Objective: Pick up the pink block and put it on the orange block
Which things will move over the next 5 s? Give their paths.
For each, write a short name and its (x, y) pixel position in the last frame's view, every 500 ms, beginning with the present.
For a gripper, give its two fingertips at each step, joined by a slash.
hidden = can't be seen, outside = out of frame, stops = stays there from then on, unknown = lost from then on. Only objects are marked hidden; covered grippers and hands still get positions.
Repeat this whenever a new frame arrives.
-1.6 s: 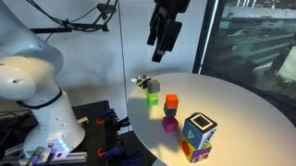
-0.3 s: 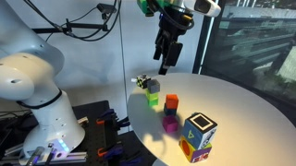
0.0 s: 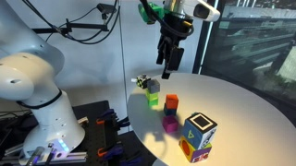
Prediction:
gripper: (163, 78)/(158, 65) (166, 90)/(161, 76) (168, 103)/(163, 89) (169, 116)/(165, 102) (170, 122)/(165, 108) (170, 122)/(165, 108) (172, 124)/(167, 110) (172, 125)/(166, 112) (172, 127)/(165, 114) (170, 130)/(165, 119) (172, 130)/(168, 122)

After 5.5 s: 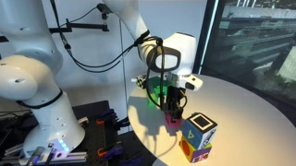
pink block: (174, 120) (175, 110) (176, 99) (175, 93) (174, 91) (174, 93) stops
gripper: (172, 123)/(169, 116) (173, 113)/(170, 106) (175, 103)/(172, 97) (174, 95)/(171, 90) (172, 94)/(170, 89) (172, 96)/(170, 91) (172, 97)/(170, 92) (173, 97)/(170, 92) (174, 96)/(170, 88) (172, 92)/(167, 84) (165, 89)/(157, 81)

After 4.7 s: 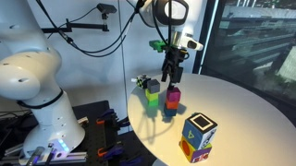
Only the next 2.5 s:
gripper: (169, 90)/(163, 83) (160, 87)/(152, 79) (149, 83)/(143, 74) (143, 78)/(139, 69) stops

